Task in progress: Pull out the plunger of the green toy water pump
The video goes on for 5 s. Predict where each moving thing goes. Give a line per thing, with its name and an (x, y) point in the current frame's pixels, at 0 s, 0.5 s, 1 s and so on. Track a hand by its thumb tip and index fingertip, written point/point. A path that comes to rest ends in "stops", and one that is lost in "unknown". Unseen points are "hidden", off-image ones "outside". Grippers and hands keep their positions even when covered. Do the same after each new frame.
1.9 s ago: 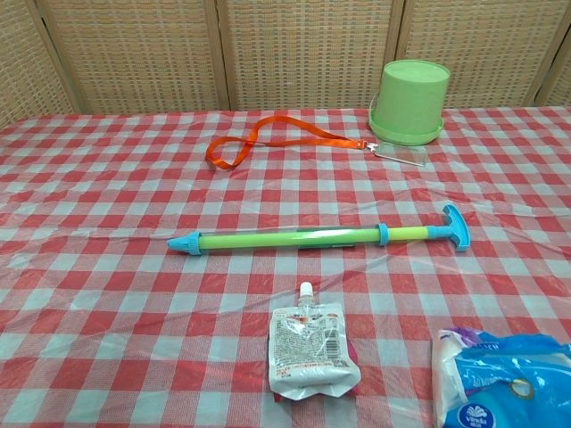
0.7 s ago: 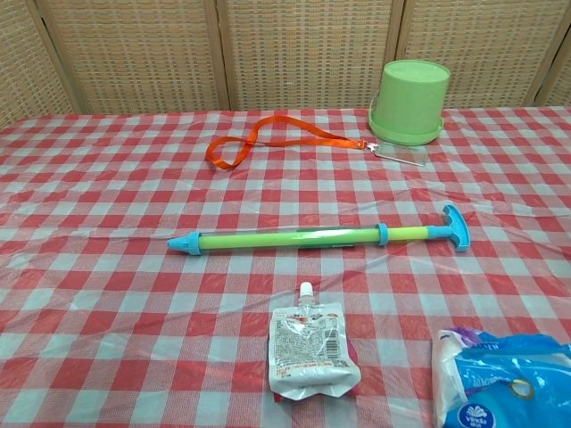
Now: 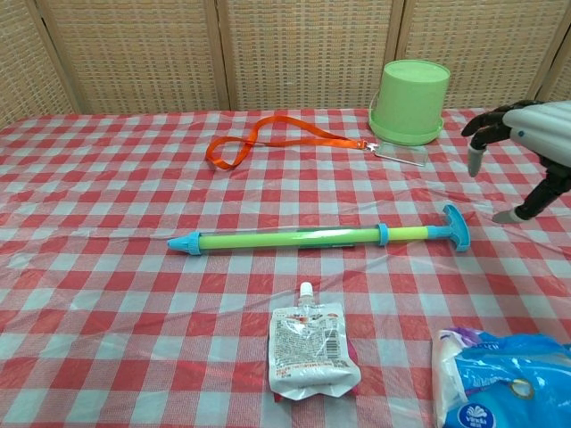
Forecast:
green and blue toy water pump: (321, 237) (321, 237) (321, 237) (321, 237) (323, 238) (323, 256) (327, 231) (323, 203) (318, 195) (313, 192) (310, 191)
left robot hand: outside outside outside outside outside outside outside (0, 214)/(9, 148) (69, 220)/(95, 162) (136, 216)/(156, 169) (166, 211)/(179, 169)
right robot hand: (495, 218)/(473, 174) (451, 221)/(441, 192) (434, 222)/(424, 202) (438, 233)/(428, 214) (443, 241)/(432, 222) (446, 243)/(440, 227) (445, 223)/(443, 210) (439, 204)/(438, 190) (434, 198)/(433, 184) (431, 201)/(431, 186) (430, 202)/(429, 186)

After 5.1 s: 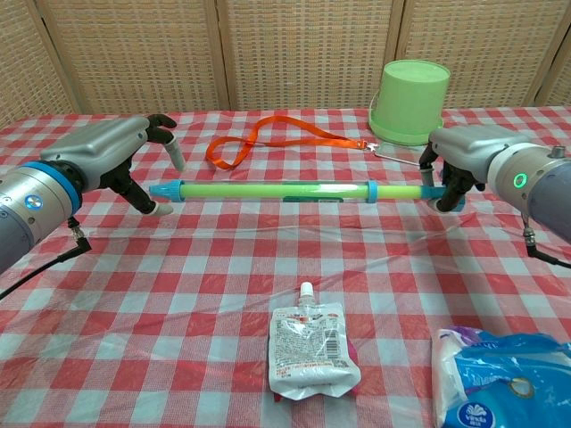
green and blue toy water pump: (310, 191) (310, 191) (313, 189) (313, 189) (305, 189) (294, 189) (277, 182) (276, 175) (285, 175) (306, 187) (324, 198)
left robot hand: (170, 210)/(182, 169) (193, 202)/(203, 173) (202, 198)/(210, 175) (202, 197)/(209, 176) (184, 199)/(191, 177) (153, 204)/(161, 182) (114, 200)/(122, 177) (96, 198)/(104, 176) (96, 197)/(105, 176) (109, 207)/(119, 174) (103, 211)/(120, 132)
right robot hand: (429, 202)/(428, 186) (431, 202)/(430, 186) (433, 202)/(433, 185) (434, 202)/(434, 186) (438, 202)/(437, 185) (443, 194)/(443, 178) (458, 182)/(458, 166) (476, 171)/(477, 155) (496, 170)/(496, 154) (513, 188)/(509, 163) (538, 211)/(515, 144)

